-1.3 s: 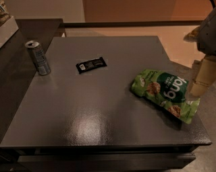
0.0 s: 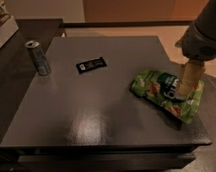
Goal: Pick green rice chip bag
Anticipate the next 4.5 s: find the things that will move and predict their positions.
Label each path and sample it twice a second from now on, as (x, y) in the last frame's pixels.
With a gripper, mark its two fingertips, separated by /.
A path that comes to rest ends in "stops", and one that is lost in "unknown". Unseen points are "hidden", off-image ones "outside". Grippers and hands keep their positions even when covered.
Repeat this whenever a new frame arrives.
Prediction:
green rice chip bag: (169, 93) (169, 93) (169, 93) (169, 93) (168, 92) (167, 92) (165, 86) (162, 78) (159, 66) (158, 56)
robot gripper: (181, 94)/(176, 45) (177, 99)/(174, 54) (173, 104)/(172, 62) (170, 106)/(170, 69) (168, 102)/(168, 76) (167, 98)/(166, 82) (165, 91)/(164, 79) (163, 82)/(161, 71) (161, 70)/(160, 59) (161, 60)/(159, 50)

